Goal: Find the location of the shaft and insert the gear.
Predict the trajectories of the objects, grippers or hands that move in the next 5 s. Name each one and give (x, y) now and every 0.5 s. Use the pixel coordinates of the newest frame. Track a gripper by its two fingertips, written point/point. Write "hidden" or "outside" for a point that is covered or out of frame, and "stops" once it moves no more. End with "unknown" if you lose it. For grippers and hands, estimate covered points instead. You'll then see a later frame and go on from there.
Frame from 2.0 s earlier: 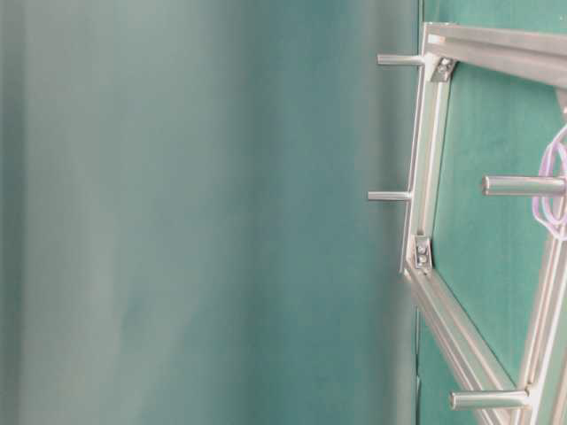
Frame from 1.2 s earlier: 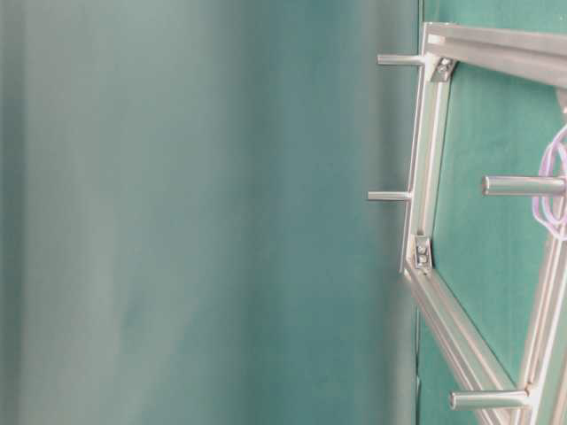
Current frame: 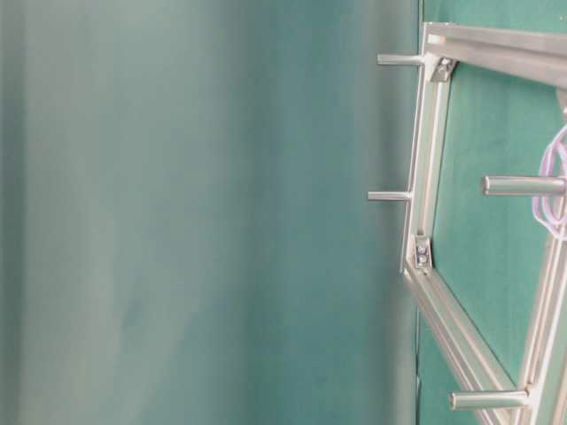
large blue gear: hidden hidden (444, 7) (463, 47) (473, 120) (499, 142) (497, 172) (486, 193) (470, 184) (473, 178) (482, 178)
black robot gripper: outside outside outside (457, 24)/(436, 41) (468, 110)/(442, 130) (498, 130)/(466, 146) (496, 163)/(465, 174) (484, 188)/(456, 193) (469, 179)/(444, 182) (473, 171)/(446, 177) (484, 168)/(452, 177)

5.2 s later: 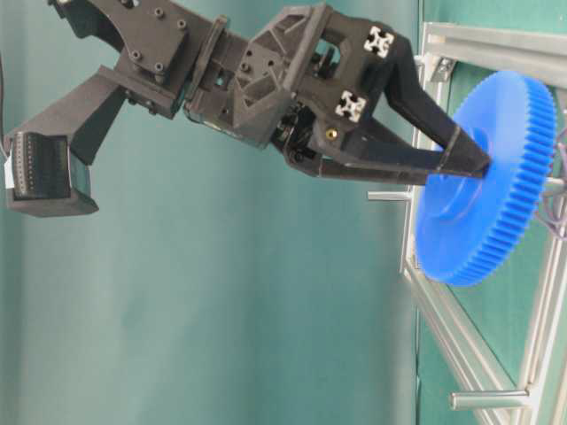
black robot gripper: (488, 166)/(455, 176) (489, 167)/(455, 177) (489, 169)/(455, 178) (488, 172)/(456, 181) (485, 175)/(454, 184) (484, 178)/(455, 187) stops

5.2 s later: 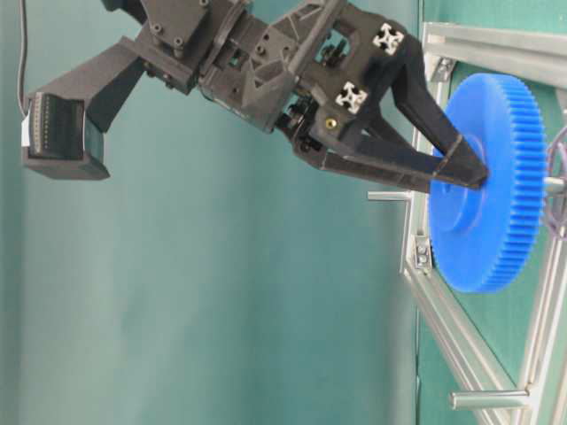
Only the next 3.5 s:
large blue gear: (487, 182) (486, 182) (486, 183) (486, 183) (487, 183) (507, 184) (528, 184) (544, 184)
black robot gripper: (486, 177)/(458, 187) (484, 178)/(458, 185) (483, 180)/(459, 184) (483, 182)/(460, 184) (483, 183)/(462, 184) (504, 167)/(475, 169) (524, 152)/(488, 154) (540, 139)/(498, 142)

